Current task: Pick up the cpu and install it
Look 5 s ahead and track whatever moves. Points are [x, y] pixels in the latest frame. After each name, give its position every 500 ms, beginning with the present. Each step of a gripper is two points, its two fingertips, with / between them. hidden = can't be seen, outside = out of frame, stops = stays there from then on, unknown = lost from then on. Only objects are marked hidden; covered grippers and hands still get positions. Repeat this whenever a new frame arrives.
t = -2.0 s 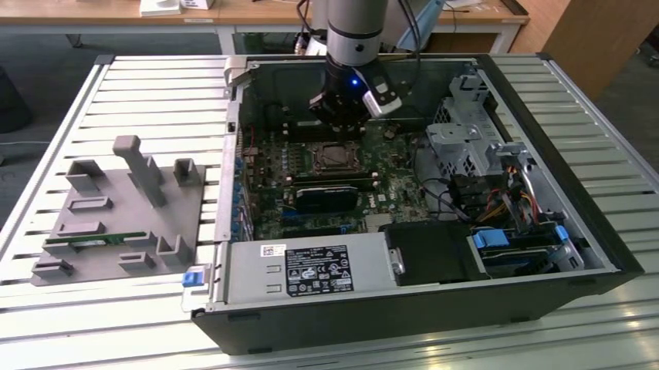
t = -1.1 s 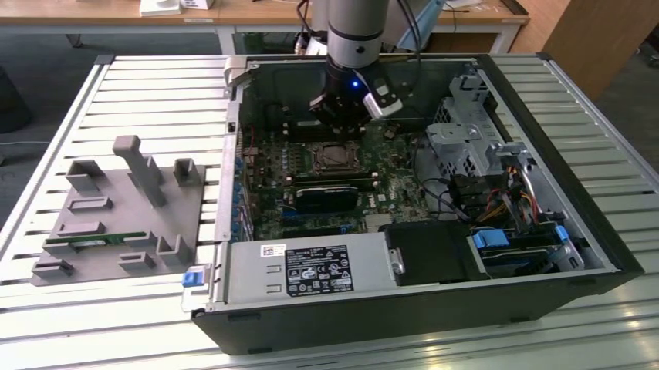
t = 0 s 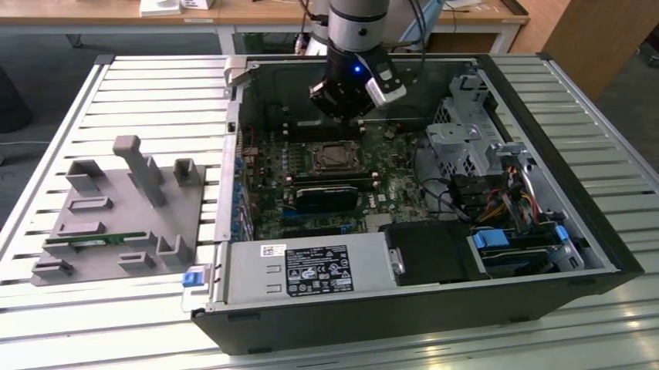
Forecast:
gripper: [343, 133]/[343, 133] [344, 131]/[343, 131] [345, 137]/[344, 137] [346, 142]/[346, 142] [347, 148]/[347, 148] [348, 152]/[348, 153] [344, 154]/[344, 154] [344, 157]/[344, 157] [340, 159]/[340, 159] [332, 160]/[332, 160] [330, 163]/[329, 163]

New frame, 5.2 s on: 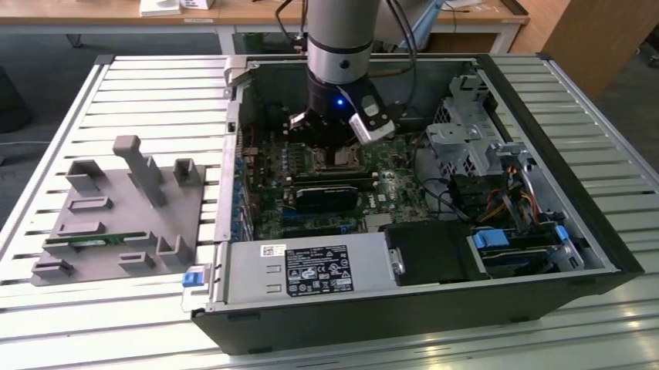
gripper: [329, 164]/[329, 165] [329, 168]/[328, 168] [327, 172]/[327, 172] [323, 173]/[322, 173] [319, 174]/[319, 174] [319, 174]/[319, 174] [319, 170]/[318, 170] [319, 172]/[319, 172] stops

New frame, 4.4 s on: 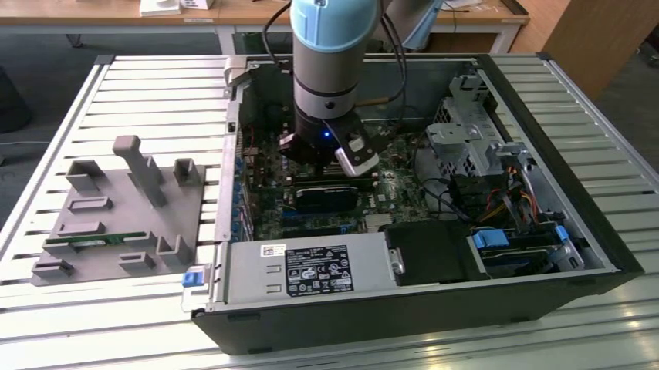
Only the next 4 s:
gripper: [318, 175]/[318, 175] [317, 175]/[316, 175] [315, 174]/[315, 174] [314, 173]/[314, 173] [313, 172]/[313, 172] [313, 173]/[312, 173] [313, 169]/[312, 169] [313, 167]/[312, 167] [313, 162]/[313, 162]

